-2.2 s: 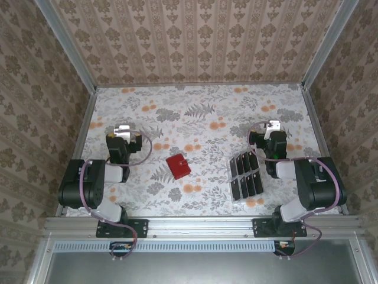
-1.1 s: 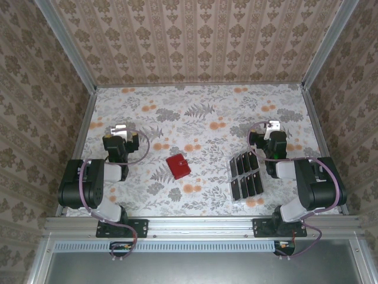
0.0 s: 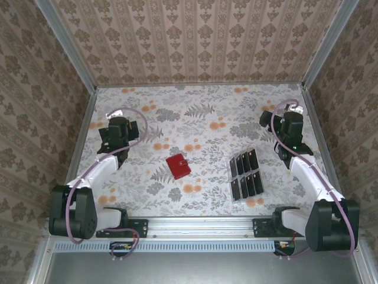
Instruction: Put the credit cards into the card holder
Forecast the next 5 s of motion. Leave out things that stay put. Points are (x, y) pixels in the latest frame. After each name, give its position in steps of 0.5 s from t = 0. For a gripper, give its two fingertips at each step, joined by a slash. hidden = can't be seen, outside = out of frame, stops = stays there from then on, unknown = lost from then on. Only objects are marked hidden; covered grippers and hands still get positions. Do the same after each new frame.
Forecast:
red card holder: (178, 166) (178, 166) (178, 166) (178, 166) (179, 166) (179, 165) (182, 163) (184, 162) (183, 160) (180, 157) (178, 155)
robot's left gripper: (107, 128)/(129, 124) (126, 135)/(148, 132) (132, 156)/(151, 148) (132, 167)/(150, 155) (124, 169)/(140, 154) (125, 170)/(140, 155) (126, 170)/(141, 156) (133, 165)/(148, 152) (148, 159)/(164, 148) (160, 150)/(173, 138) (167, 146)/(175, 139)
robot's right gripper: (267, 113)/(287, 121) (228, 132)/(245, 133) (199, 157)/(216, 153) (179, 167)/(193, 161) (177, 166)/(188, 160) (180, 164)/(188, 160) (185, 160)/(186, 159) (188, 159)/(189, 159) (187, 159)/(187, 159) (183, 153)/(183, 153) (180, 151)/(181, 151)

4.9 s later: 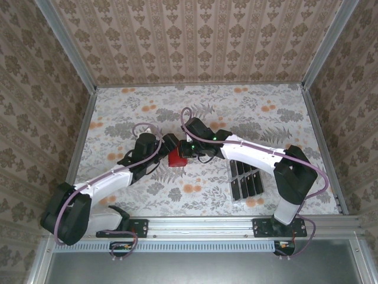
red card holder: (178, 154) (179, 155) (179, 154) (179, 154) (179, 155) (180, 162) (179, 164) (185, 164) (188, 165) (185, 164) (181, 162)
robot's left gripper: (166, 146)/(175, 138) (172, 142)/(172, 142) (171, 142)/(171, 142) (171, 141)/(172, 141) (171, 141)/(172, 141) (162, 155)/(172, 150) (158, 159)/(169, 154) (157, 162)/(168, 157) (155, 165)/(166, 160) (160, 159)/(172, 154) (162, 160)/(173, 156)
robot's right gripper: (180, 152)/(181, 152) (183, 152)/(183, 152) (193, 152)/(195, 152) (188, 150)/(196, 151) (191, 153)/(192, 153) (189, 154)/(189, 154) (183, 152)/(183, 152) (205, 163)/(205, 163) (208, 164)/(208, 164) (198, 158)/(199, 158) (193, 153)/(193, 153)

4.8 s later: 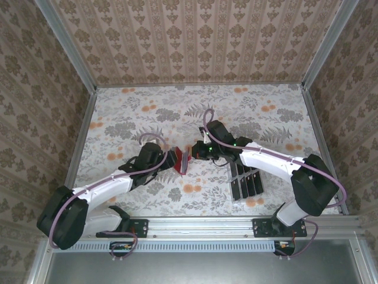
robot's left gripper: (161, 160)/(174, 156) (162, 161)/(172, 158) (167, 163)/(169, 163) (171, 164)/(172, 163) (174, 165)/(175, 165) (160, 167)/(168, 165) (158, 170)/(166, 169) (158, 166)/(167, 164) (157, 169)/(166, 167) stops
robot's right gripper: (192, 153)/(192, 153) (199, 159)/(200, 159) (202, 161)/(204, 161) (195, 159)/(201, 160) (190, 166)/(193, 167) (190, 167)/(193, 168) (188, 165)/(194, 166) (186, 156)/(194, 156) (186, 162)/(194, 162) (185, 163)/(193, 163) (178, 163)/(186, 164)

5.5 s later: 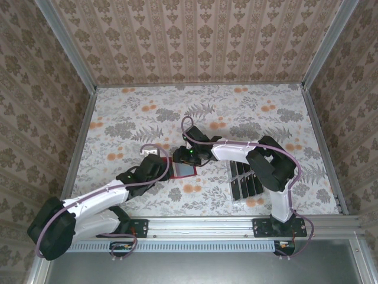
robot's left gripper: (156, 168)/(169, 166) (154, 169)/(165, 168) (154, 171)/(162, 170) (154, 169)/(162, 168) (154, 169)/(163, 168) (154, 169)/(164, 168) (155, 166)/(167, 165) (162, 167)/(173, 167) (165, 170)/(177, 171) stops
robot's right gripper: (174, 161)/(182, 163) (175, 162)/(183, 164) (178, 158)/(187, 158) (180, 158)/(188, 157) (181, 161)/(190, 161) (175, 162)/(183, 163) stops

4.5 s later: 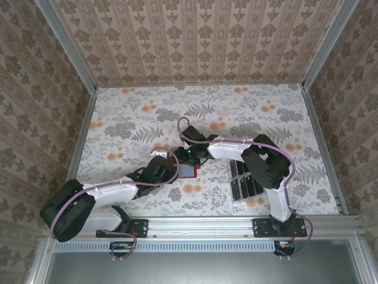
robot's left gripper: (164, 169)/(175, 169) (164, 169)/(174, 170) (164, 169)/(174, 170) (163, 169)/(174, 170) (152, 165)/(167, 163) (148, 168)/(167, 165) (146, 168)/(166, 165) (146, 163)/(166, 159) (148, 161)/(169, 157) stops
robot's right gripper: (174, 162)/(182, 163) (172, 161)/(182, 163) (176, 162)/(186, 164) (176, 163)/(186, 165) (163, 158)/(174, 160) (160, 161)/(170, 164) (165, 149)/(176, 150) (219, 157)/(232, 157) (229, 164)/(238, 162) (230, 166)/(238, 165) (229, 166)/(235, 165)

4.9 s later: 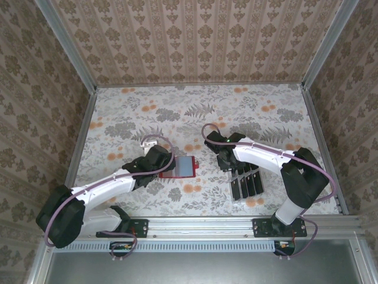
black credit card: (233, 167) (228, 165) (225, 163) (224, 163) (224, 162) (210, 155) (191, 159) (180, 165) (184, 168) stops
robot's left gripper: (149, 160)/(169, 157) (148, 161)/(169, 157) (149, 161)/(169, 157) (149, 161)/(169, 157) (149, 161)/(169, 157) (144, 162)/(165, 159) (132, 168)/(153, 162) (133, 169)/(153, 164) (138, 165)/(159, 162) (146, 163)/(167, 163) (142, 169)/(162, 170)
robot's right gripper: (229, 166)/(236, 165) (227, 166)/(232, 165) (229, 166)/(231, 165) (229, 166)/(231, 165) (230, 166)/(231, 165) (220, 152)/(220, 152) (183, 158)/(183, 158) (186, 166)/(186, 166) stops

